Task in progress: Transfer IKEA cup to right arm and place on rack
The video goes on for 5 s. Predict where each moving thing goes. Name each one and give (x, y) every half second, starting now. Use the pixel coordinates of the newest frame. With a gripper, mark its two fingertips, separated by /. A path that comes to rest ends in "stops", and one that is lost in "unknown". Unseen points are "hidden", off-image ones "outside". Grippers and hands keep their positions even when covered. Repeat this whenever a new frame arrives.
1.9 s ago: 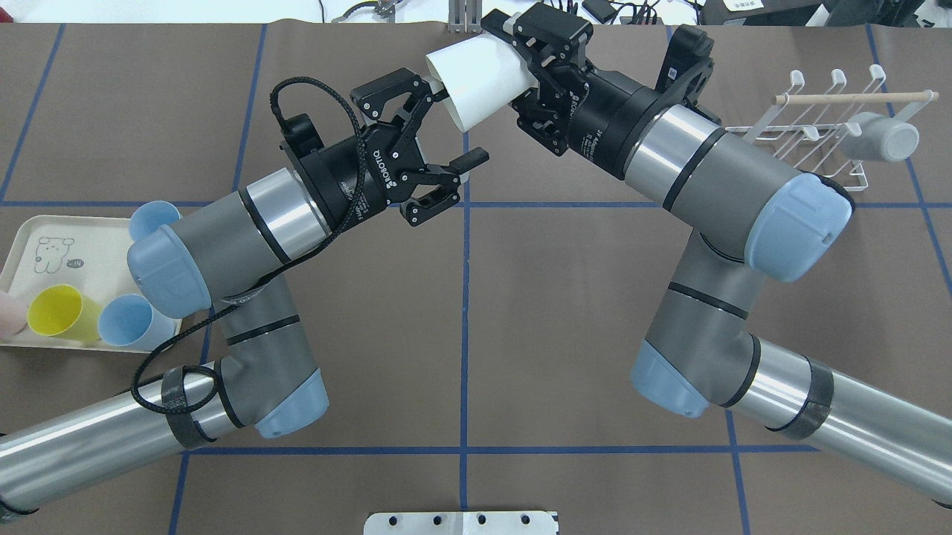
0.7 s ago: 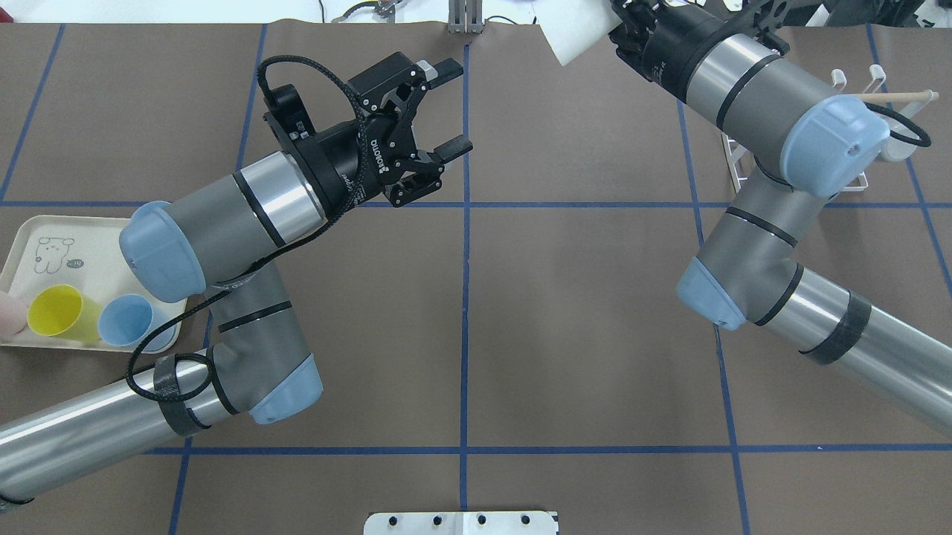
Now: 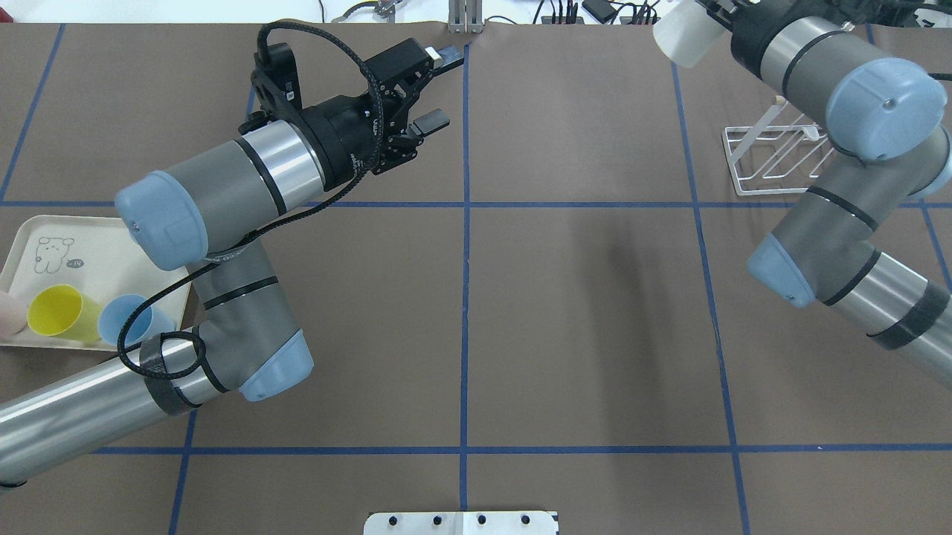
white cup: (690, 30) (810, 50) (875, 84) (879, 96) (879, 105) (874, 112) (865, 121) (846, 140) (839, 149) stops
robot's left gripper: (445, 113)/(458, 56) (435, 107)/(454, 56) (427, 114)/(447, 65) (426, 116)/(446, 67) (427, 117)/(447, 68) (423, 121)/(443, 73) (420, 124)/(439, 78) (420, 125)/(440, 79) (387, 122)/(416, 85) (264, 139)/(306, 126) (147, 173)/(192, 182)
robot's right gripper: outside/(723, 8) (807, 10)/(850, 21) (863, 51)/(911, 57) (864, 68)/(911, 73) (862, 77)/(909, 83) (858, 85)/(904, 91) (851, 90)/(898, 95) (842, 89)/(906, 96) (815, 75)/(877, 82) (775, 60)/(832, 72) (708, 40)/(759, 63)

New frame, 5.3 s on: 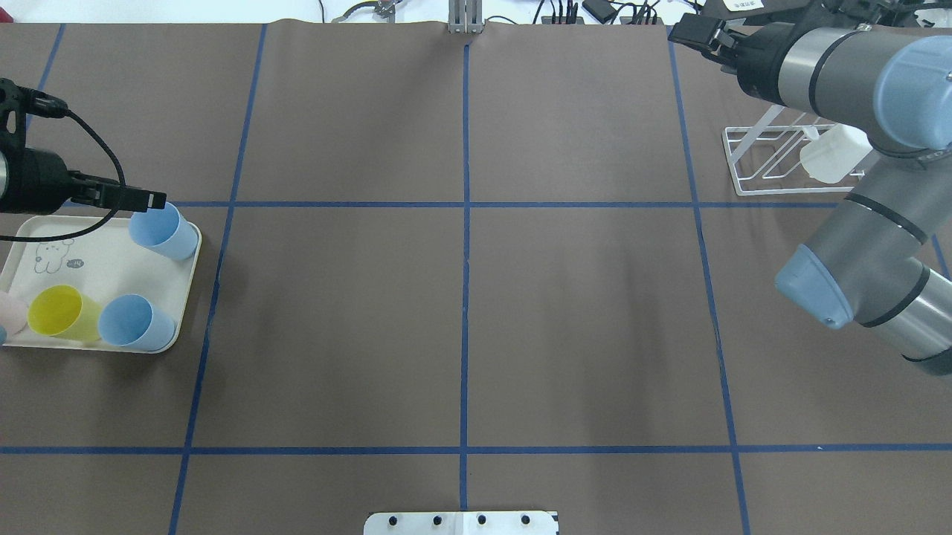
light blue cup: (164, 232) (164, 232) (164, 232) (165, 232) (168, 233) (153, 218) (122, 173) (163, 99) (227, 55) (297, 34) (353, 27)
robot's left gripper: (117, 187)/(164, 201) (109, 199)/(154, 214) (116, 203)/(154, 217) (127, 210)/(162, 224) (140, 219)/(167, 231) (144, 216)/(145, 217) (101, 166)/(103, 166) (126, 97)/(128, 97) (203, 65)/(205, 63) (283, 61)/(284, 59) (367, 60)/(366, 57)
robot's right gripper: (673, 35)/(721, 63) (641, 39)/(687, 72) (635, 44)/(681, 77) (634, 46)/(680, 78) (634, 45)/(679, 78) (629, 41)/(674, 74) (625, 38)/(671, 71) (597, 26)/(642, 64) (542, 27)/(584, 76) (502, 14)/(534, 77) outside/(486, 64)

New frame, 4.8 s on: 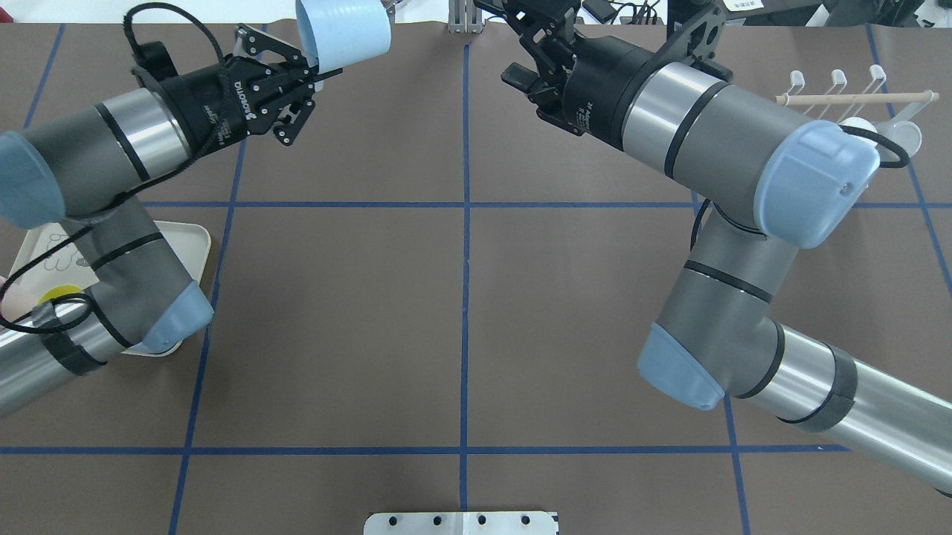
light blue cup: (344, 27) (373, 29) (402, 31) (416, 31) (420, 33) (425, 40) (428, 49) stops
robot's left gripper: (341, 62)/(340, 60) (374, 41)/(373, 39) (405, 64)/(404, 61) (425, 71)/(424, 69) (428, 71)/(426, 68) (434, 78)/(432, 75) (438, 85)/(437, 83) stops
robot's right gripper: outside/(504, 68) outside/(472, 59) outside/(471, 61) outside/(468, 71) (442, 3)/(468, 74) (441, 5)/(468, 75) (435, 4)/(462, 73) (422, 0)/(451, 69) outside/(456, 60) stops

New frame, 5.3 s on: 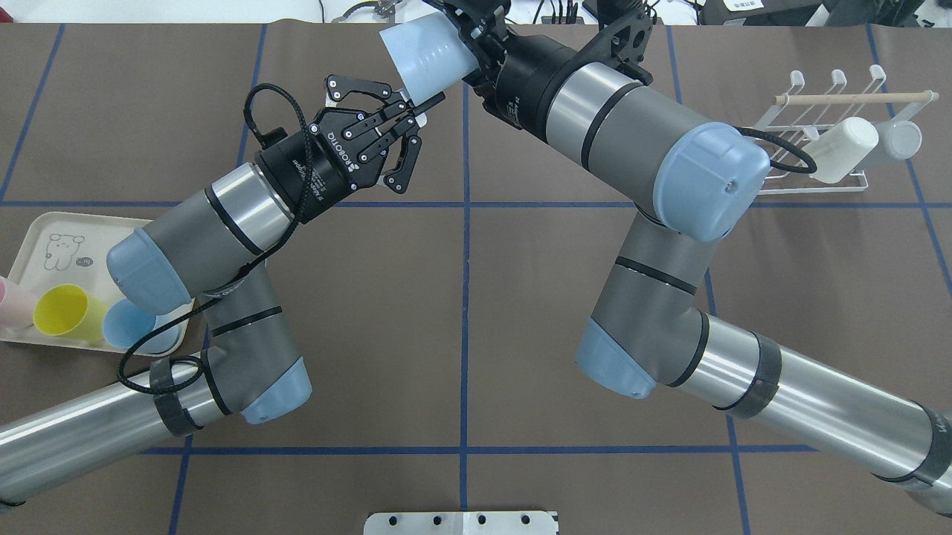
light blue cup: (430, 55) (429, 55) (428, 54) (472, 33) (553, 14) (699, 48) (833, 81) (864, 95) (844, 110) (827, 126) (827, 129)
robot's left gripper: (440, 91)/(439, 88) (440, 91)/(438, 88) (446, 111)/(425, 71) (442, 135)/(402, 58) (434, 141)/(397, 63) (397, 157)/(369, 88) (321, 159)/(302, 102) (170, 157)/(163, 120) (64, 162)/(68, 145) (51, 164)/(56, 149) (50, 165)/(56, 150)
robot's right gripper: outside/(456, 62) (425, 4)/(447, 57) (426, 1)/(446, 51) outside/(462, 31) outside/(565, 3) (712, 12)/(733, 40) (821, 52)/(858, 64) (846, 67)/(889, 73) (809, 91)/(851, 94) (802, 105)/(846, 104) (801, 109)/(844, 107)

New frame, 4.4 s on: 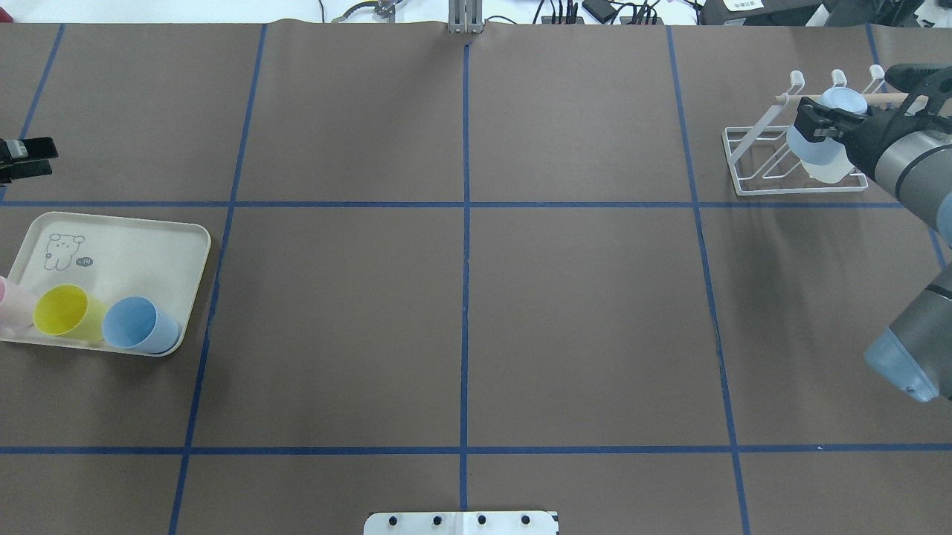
light blue cup: (827, 125) (827, 129) (815, 135) (799, 142) (793, 146) stops
robot's left gripper: (51, 164)/(56, 149) (50, 165)/(56, 150) (43, 172)/(50, 158) (9, 198)/(21, 193) outside outside outside outside outside outside outside
robot's right gripper: (802, 103)/(845, 103) (802, 108)/(845, 106) (789, 114)/(832, 112) (769, 123)/(823, 118) (759, 122)/(817, 115) (750, 119)/(807, 112) (731, 115)/(785, 116) (714, 100)/(765, 109) stops

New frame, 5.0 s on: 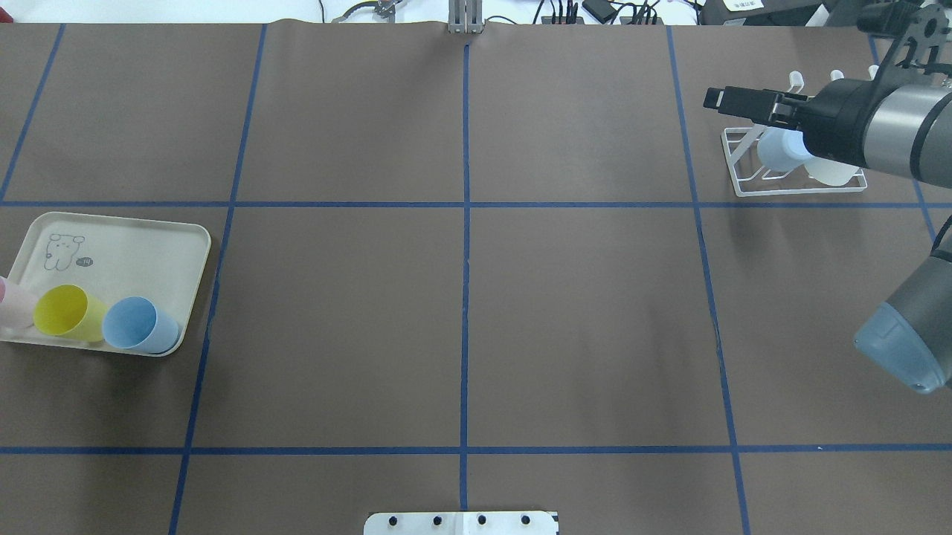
pink cup: (4, 303) (4, 303) (4, 306) (1, 293) (13, 214) (30, 115) (88, 52) (195, 40) (286, 30) (346, 25) (388, 30)
robot's left gripper: outside outside outside outside outside outside (56, 58)/(57, 58) (170, 63)/(170, 61) (281, 67)/(281, 65) (341, 47)/(340, 45) (385, 57)/(384, 55)
robot's right gripper: (707, 98)/(758, 108) (707, 98)/(757, 108) (707, 98)/(757, 107) (706, 97)/(757, 106) (701, 93)/(750, 105) (669, 71)/(713, 97) (629, 48)/(668, 89) (567, 32)/(601, 87) (491, 19)/(527, 81) (454, 19)/(488, 82) (452, 19)/(483, 83)

